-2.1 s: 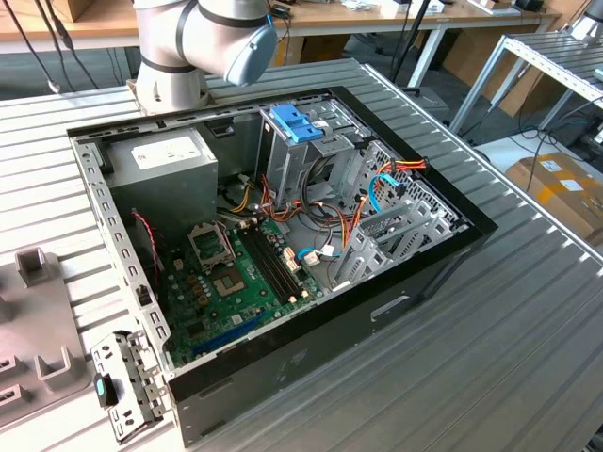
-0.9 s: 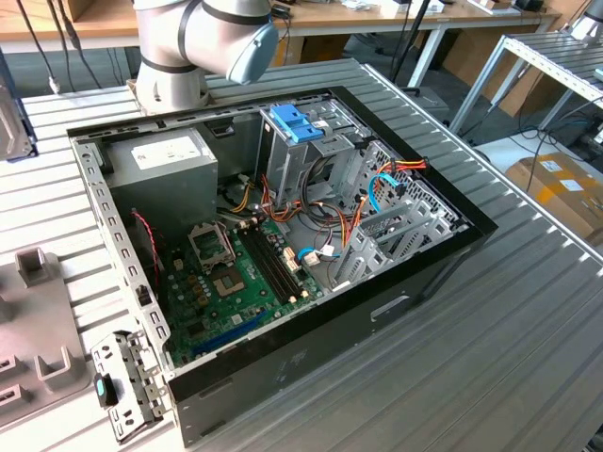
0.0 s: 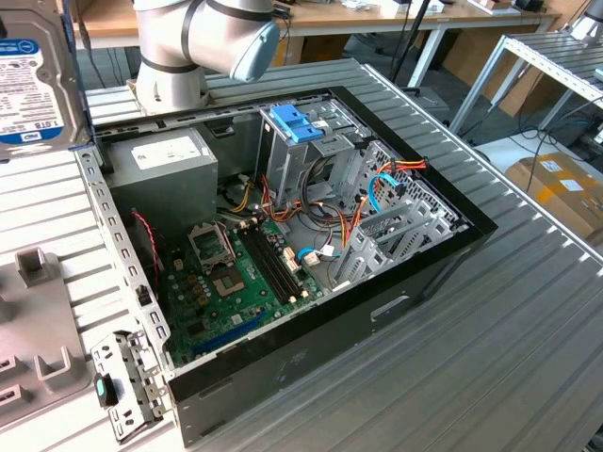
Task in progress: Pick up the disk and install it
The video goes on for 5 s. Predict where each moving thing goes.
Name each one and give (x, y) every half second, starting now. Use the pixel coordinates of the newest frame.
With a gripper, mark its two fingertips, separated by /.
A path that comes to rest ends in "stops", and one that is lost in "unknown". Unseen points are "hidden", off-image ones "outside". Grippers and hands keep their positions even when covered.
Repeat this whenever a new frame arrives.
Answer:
hard disk in blue caddy: (15, 75) (37, 74) (41, 73) (51, 73) (64, 71) (93, 68) (120, 66) (143, 63) (162, 61) (180, 59) (201, 58)
gripper: outside (18, 27)/(24, 44) (19, 27)/(25, 43) (28, 27)/(34, 43) (47, 25)/(54, 41) (80, 23)/(88, 38) (105, 21)/(113, 36) (134, 20)/(143, 33) (150, 18)/(159, 32) (173, 17)/(183, 30) (201, 15)/(211, 28)

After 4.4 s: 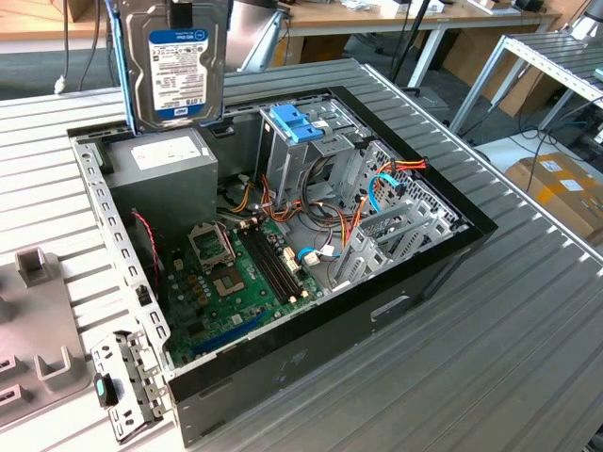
hard disk in blue caddy: (176, 59) (197, 58) (218, 57) (239, 55) (258, 54) (276, 52) (294, 50) (302, 49) (306, 49) (306, 49) (316, 48)
gripper: (169, 17)/(178, 30) (193, 16)/(203, 28) (221, 14)/(231, 26) (241, 13)/(252, 24) (262, 11)/(273, 23) (280, 10)/(291, 21) (297, 9)/(309, 20) (308, 9)/(319, 19) (308, 9)/(320, 19) (309, 9)/(321, 19) (318, 8)/(330, 18)

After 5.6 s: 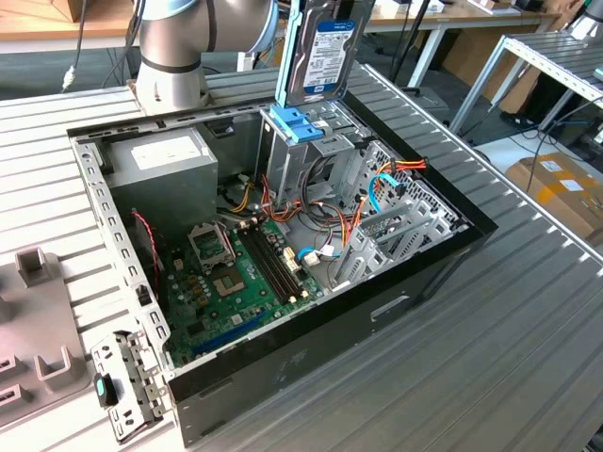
hard disk in blue caddy: (324, 47) (325, 48) (326, 49) (329, 52) (334, 56) (337, 58) (341, 62) (346, 67) (351, 72) (357, 77) (365, 83)
gripper: (328, 7)/(340, 18) (329, 8)/(340, 18) (331, 9)/(342, 20) (333, 11)/(345, 22) (338, 15)/(350, 26) (342, 18)/(354, 29) (347, 22)/(359, 33) (353, 27)/(366, 38) (359, 31)/(372, 42) (365, 36)/(379, 48) (372, 41)/(386, 53)

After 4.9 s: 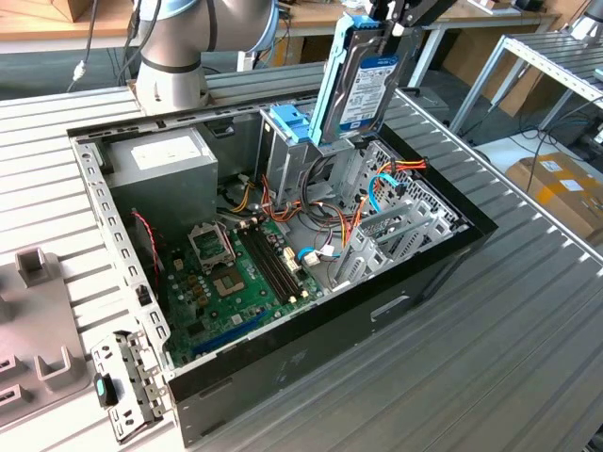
hard disk in blue caddy: (364, 82) (370, 87) (377, 94) (386, 101) (395, 109) (402, 116) (409, 122) (417, 129) (423, 136) (429, 142) (434, 148)
gripper: (371, 40)/(385, 52) (378, 46)/(392, 58) (384, 51)/(399, 63) (393, 57)/(408, 70) (404, 66)/(419, 79) (411, 72)/(427, 86) (420, 79)/(437, 93) (428, 85)/(445, 100) (438, 92)/(456, 108) (450, 101)/(468, 117) (450, 102)/(468, 118)

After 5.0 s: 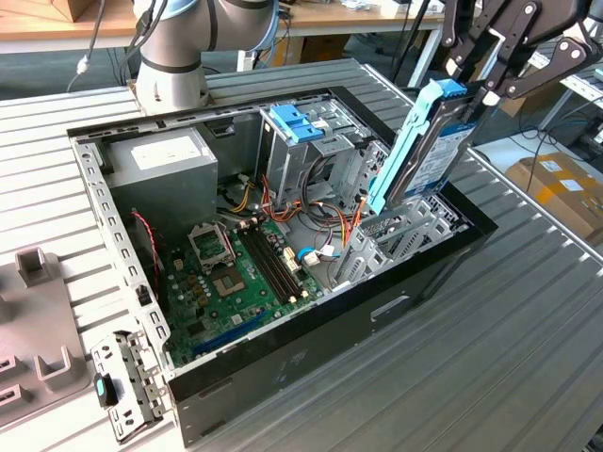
hard disk in blue caddy: (434, 148) (433, 151) (431, 155) (430, 158) (430, 157) (431, 158) (431, 159) (431, 160) (430, 162) (428, 166) (427, 167)
gripper: (450, 102)/(468, 118) (448, 105)/(466, 121) (447, 109)/(465, 125) (445, 113)/(463, 129) (446, 113)/(463, 129) (448, 112)/(465, 128) (448, 112)/(466, 128) (449, 113)/(467, 129) (447, 118)/(464, 133) (444, 122)/(461, 138) (444, 123)/(460, 139)

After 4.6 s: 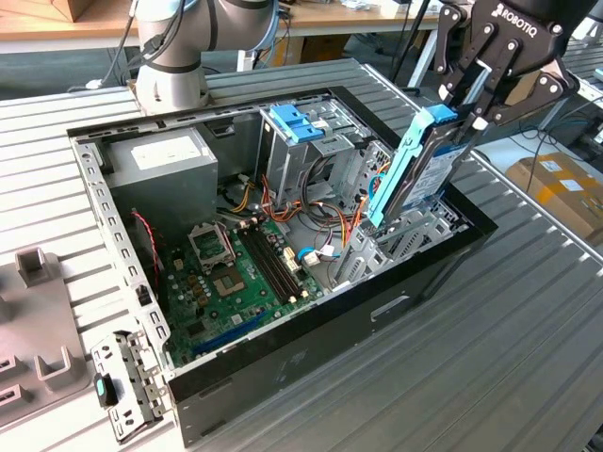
gripper: (444, 123)/(461, 139) (444, 123)/(460, 139) (442, 126)/(459, 142) (442, 126)/(459, 142) (441, 128)/(458, 144) (441, 129)/(457, 144) (440, 130)/(457, 146) stops

